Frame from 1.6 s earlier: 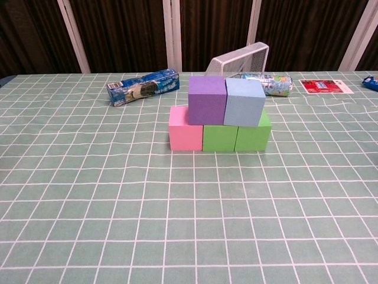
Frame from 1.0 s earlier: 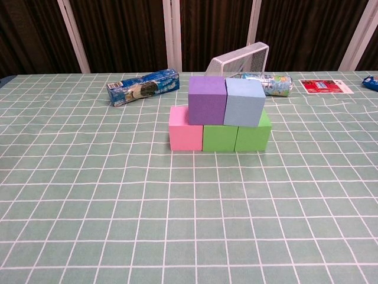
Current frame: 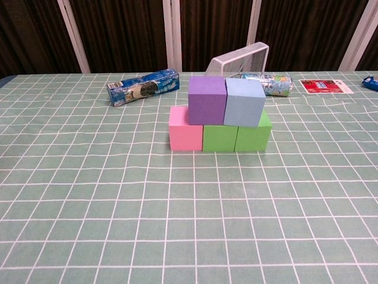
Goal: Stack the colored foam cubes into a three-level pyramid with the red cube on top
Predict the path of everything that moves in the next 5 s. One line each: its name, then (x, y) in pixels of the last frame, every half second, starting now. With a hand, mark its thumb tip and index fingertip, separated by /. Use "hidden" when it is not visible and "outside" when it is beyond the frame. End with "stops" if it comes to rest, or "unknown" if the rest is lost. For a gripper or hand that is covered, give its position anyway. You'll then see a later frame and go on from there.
red foam cube: hidden hidden (369, 163) (353, 151) (350, 148) (350, 149) (347, 129) (341, 56) (278, 27) (214, 51) (224, 49)
five-fingered robot hand: outside outside (373, 174)/(351, 122) (352, 159)/(329, 112) (358, 158)/(336, 114) (360, 154)/(339, 109) (355, 135)/(337, 89) (349, 58)/(333, 26) (284, 22)/(272, 1) (217, 51)/(203, 7) (225, 47)/(217, 8)

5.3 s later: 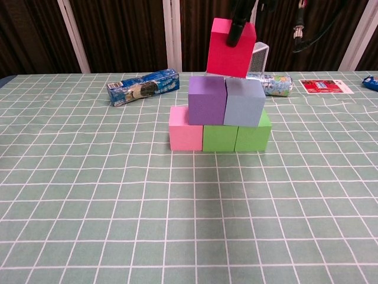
red foam cube: (231, 48) (227, 58) (228, 63) (228, 65) (229, 66) (228, 67) (227, 65) (228, 63) (230, 64) stops
five-fingered robot hand: (230, 44)/(226, 8) (227, 55)/(227, 21) (228, 60)/(227, 27) (228, 62)/(227, 29) (230, 64)/(229, 30) (229, 64)/(227, 30) (228, 63)/(224, 28) (228, 61)/(224, 25) (231, 62)/(227, 27) stops

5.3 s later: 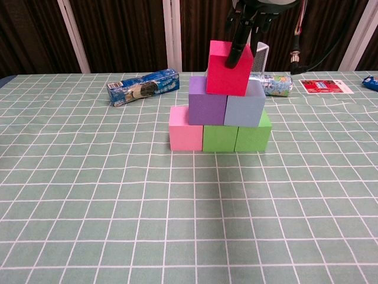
robot's right hand: (238, 58) (236, 55) (237, 58) (237, 56) (236, 55) (235, 58) (237, 56) (236, 56) (236, 56) (233, 51) (232, 45)

